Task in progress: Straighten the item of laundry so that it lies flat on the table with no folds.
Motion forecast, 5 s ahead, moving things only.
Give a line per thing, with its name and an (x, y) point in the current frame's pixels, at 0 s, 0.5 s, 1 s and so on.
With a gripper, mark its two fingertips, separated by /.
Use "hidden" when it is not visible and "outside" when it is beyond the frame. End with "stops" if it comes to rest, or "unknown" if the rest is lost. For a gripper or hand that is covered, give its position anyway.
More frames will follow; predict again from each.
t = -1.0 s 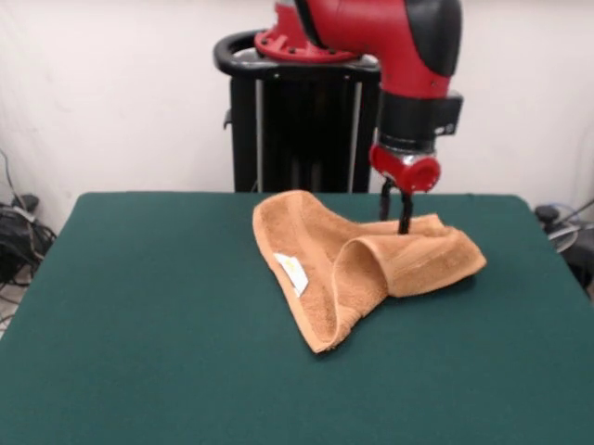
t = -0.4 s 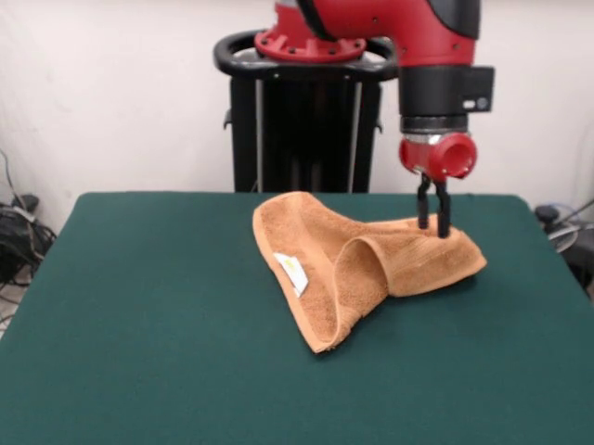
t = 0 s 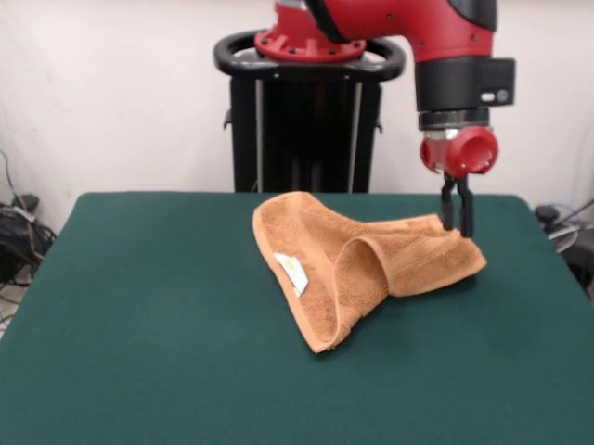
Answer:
gripper: (466, 233)/(452, 227) (424, 179)/(412, 170) (348, 153)/(339, 144) (264, 103)/(258, 95) (187, 7)/outside (166, 11)/(149, 4) (179, 68)/(160, 59) (216, 98)/(202, 90) (274, 115)/(260, 108) (274, 127)/(263, 122) (283, 125)/(272, 119)

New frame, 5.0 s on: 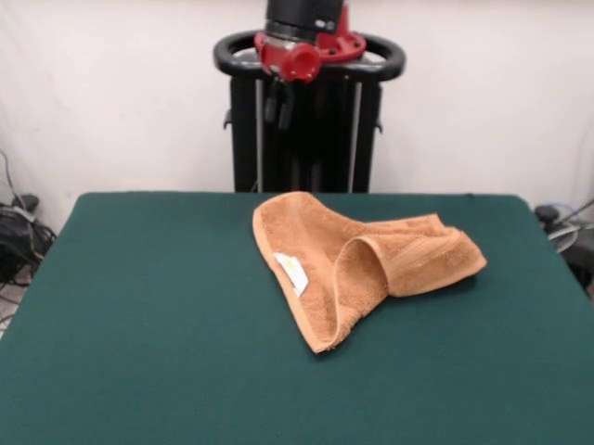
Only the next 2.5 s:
gripper: (283, 125)/(272, 119) (313, 127)/(300, 120) (333, 124)/(321, 118) (331, 121)/(331, 121) (340, 133)/(340, 133) (344, 161)/(344, 161)

